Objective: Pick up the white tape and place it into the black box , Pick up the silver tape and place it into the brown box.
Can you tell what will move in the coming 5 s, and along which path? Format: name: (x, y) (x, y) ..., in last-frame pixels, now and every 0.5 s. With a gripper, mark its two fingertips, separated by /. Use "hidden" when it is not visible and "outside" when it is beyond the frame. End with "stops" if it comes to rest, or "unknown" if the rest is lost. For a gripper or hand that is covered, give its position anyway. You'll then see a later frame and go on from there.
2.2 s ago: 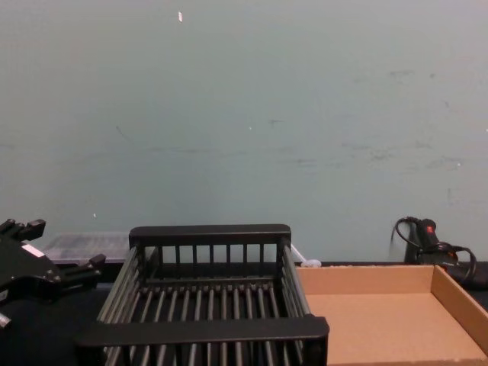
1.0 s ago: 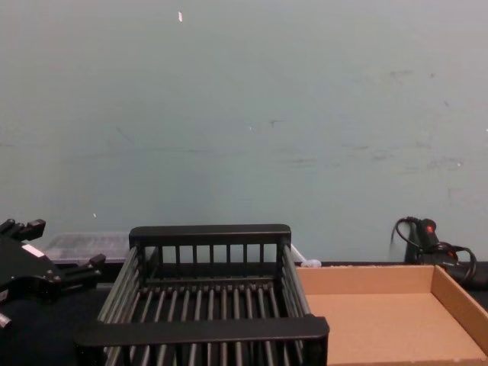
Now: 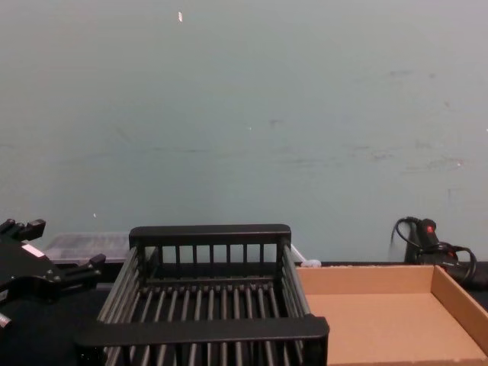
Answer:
white tape roll: hidden hidden hidden hidden hidden (469, 325) (431, 306) (417, 299) (391, 280) (339, 256) (288, 248)
robot's right gripper: outside outside outside outside outside outside (453, 278)/(459, 277) (443, 276)/(448, 275) (418, 257)/(424, 256) (365, 229)/(371, 228) (316, 222)/(322, 220)

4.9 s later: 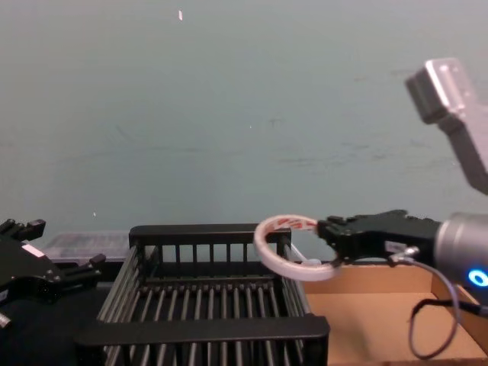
white tape roll: (297, 248) (255, 249) (227, 251) (224, 250) (233, 306) (238, 324) (240, 329) stops
robot's right gripper: (326, 222)/(332, 220) (280, 219)/(286, 217) (247, 222)/(253, 219) (248, 221)/(254, 219) (245, 222)/(256, 217) (232, 227)/(266, 212) (227, 230)/(276, 208) (238, 227)/(289, 206) (259, 229)/(312, 206) (285, 242)/(341, 218) (321, 264)/(380, 234)

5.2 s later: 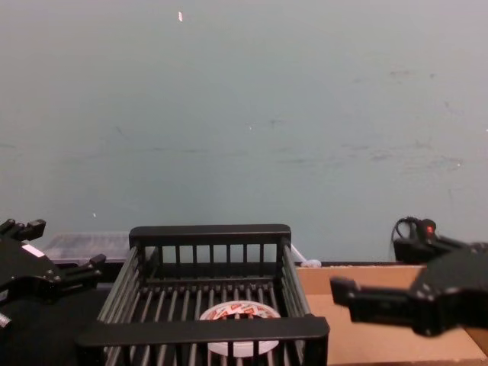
robot's right gripper: (334, 277)/(394, 244) (353, 353)/(411, 313) outside outside outside outside outside outside outside outside outside

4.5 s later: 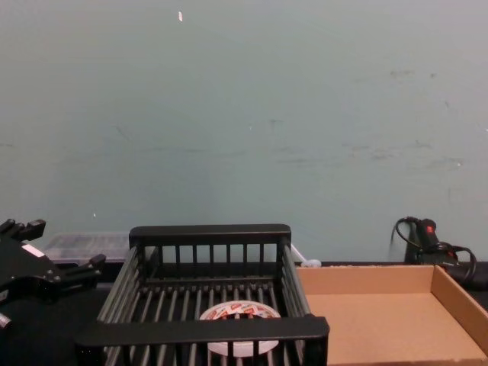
silver tape roll: hidden hidden (403, 345) (406, 310) (413, 285) (405, 274) (390, 275) (380, 278) (387, 314) stops
robot's right gripper: outside outside (414, 330)/(425, 325) (417, 288)/(428, 286) (431, 266)/(442, 264) (420, 254)/(431, 253) (400, 258)/(410, 257) (394, 260)/(404, 259) (382, 260)/(414, 256) (373, 263)/(427, 256) (383, 256)/(442, 243)

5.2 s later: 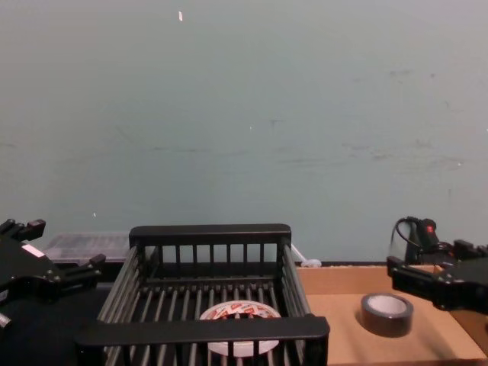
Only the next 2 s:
robot's right gripper: (393, 257)/(455, 244) (412, 273)/(480, 260) (404, 292)/(472, 278) stops

